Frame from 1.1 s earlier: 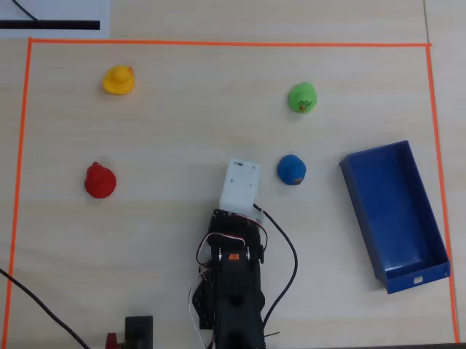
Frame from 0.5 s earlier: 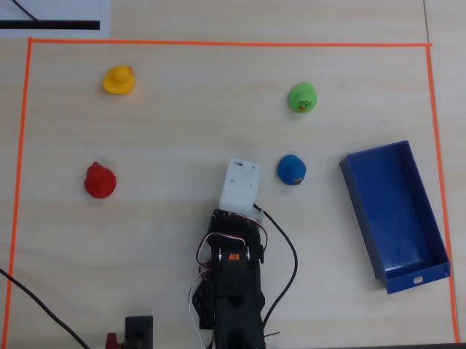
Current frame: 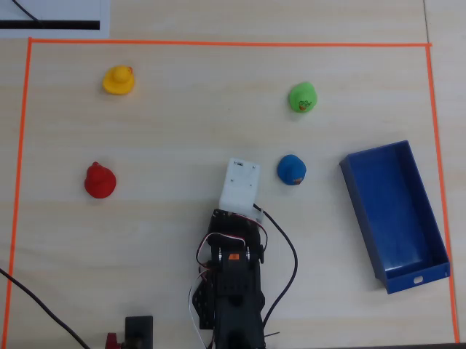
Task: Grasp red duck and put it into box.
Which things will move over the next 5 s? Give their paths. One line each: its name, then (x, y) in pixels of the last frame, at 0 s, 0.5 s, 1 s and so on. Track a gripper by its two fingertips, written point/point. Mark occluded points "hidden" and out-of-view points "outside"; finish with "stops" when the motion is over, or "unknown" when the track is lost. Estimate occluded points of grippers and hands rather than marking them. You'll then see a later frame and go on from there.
gripper: (229, 216)/(229, 216) (229, 216)/(229, 216) (229, 216)/(229, 216) (229, 216)/(229, 216) (228, 216)/(228, 216) (222, 202)/(213, 200) (162, 190)/(141, 189) (124, 191)/(99, 193) (109, 187)/(83, 190) (102, 178)/(80, 180) (114, 172)/(110, 172)

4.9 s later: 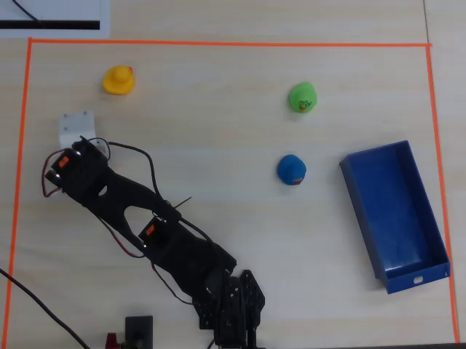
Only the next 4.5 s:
gripper: (106, 172)/(103, 172) (162, 128)/(157, 127) (370, 155)/(368, 152) (396, 206)/(394, 202) (405, 212)/(404, 209) (407, 218)/(401, 198) (416, 171)/(416, 171) (228, 180)/(228, 180) (227, 218)/(227, 218) (227, 218)/(223, 217)

